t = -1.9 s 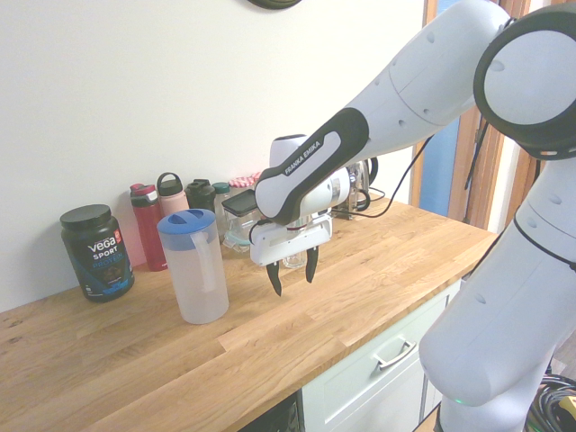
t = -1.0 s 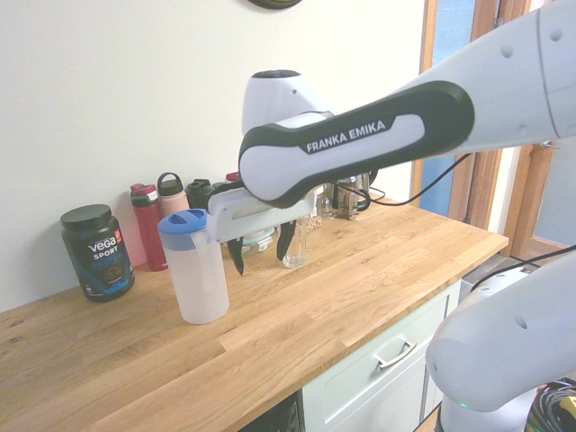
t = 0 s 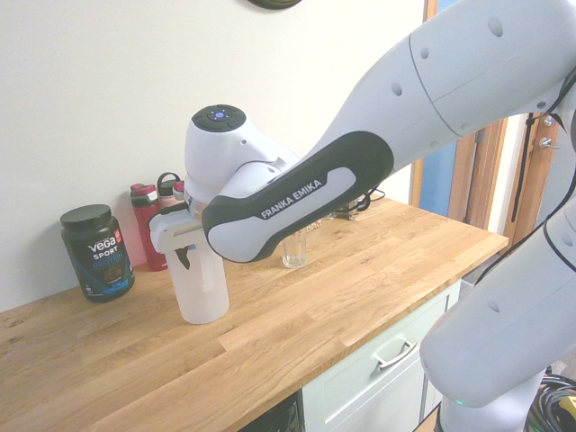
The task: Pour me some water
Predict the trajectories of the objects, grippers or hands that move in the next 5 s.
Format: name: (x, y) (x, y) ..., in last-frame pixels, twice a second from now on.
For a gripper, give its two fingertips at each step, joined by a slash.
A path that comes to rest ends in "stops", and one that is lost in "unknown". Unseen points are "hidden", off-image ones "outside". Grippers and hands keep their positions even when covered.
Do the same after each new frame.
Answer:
translucent pitcher with blue lid: (195, 266) (195, 265) (195, 264) (212, 260) (262, 248) (313, 236) (339, 221) (351, 202) (344, 193) (342, 197) (342, 198)
robot gripper: (188, 269)/(227, 255) (193, 266)/(219, 256) (197, 263)/(211, 257) (219, 254)/(225, 251) (276, 233)/(281, 230) (333, 212)/(338, 210) (361, 195)/(364, 193) (368, 183)/(367, 179) (356, 172)/(355, 168) (351, 177)/(351, 173) (348, 180)/(349, 176)

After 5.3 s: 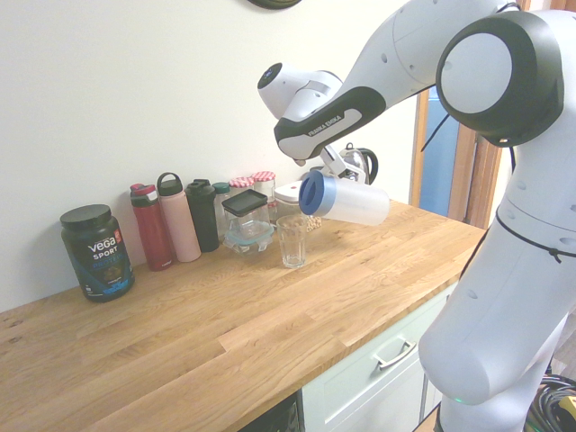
translucent pitcher with blue lid: (343, 197) (345, 195) (337, 197) (338, 189) (340, 180) (348, 166) (361, 192) (333, 197) (271, 208) (213, 235) (203, 251)
robot gripper: (347, 179)/(348, 175) (350, 177)/(351, 174) (342, 180)/(343, 176) (346, 169)/(347, 166) (350, 158)/(351, 155) (367, 144)/(370, 142) (381, 174)/(386, 170) (354, 188)/(360, 185) (295, 202)/(302, 199) (233, 227)/(240, 223) (222, 242)/(229, 239)

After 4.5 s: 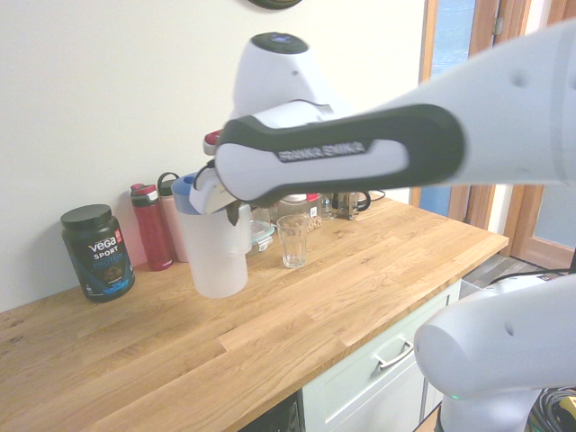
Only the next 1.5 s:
translucent pitcher with blue lid: (213, 234) (204, 250) (194, 265) (187, 275)
robot gripper: (234, 226)/(241, 222) (223, 241)/(230, 238) (212, 257)/(218, 253) (204, 267)/(211, 264)

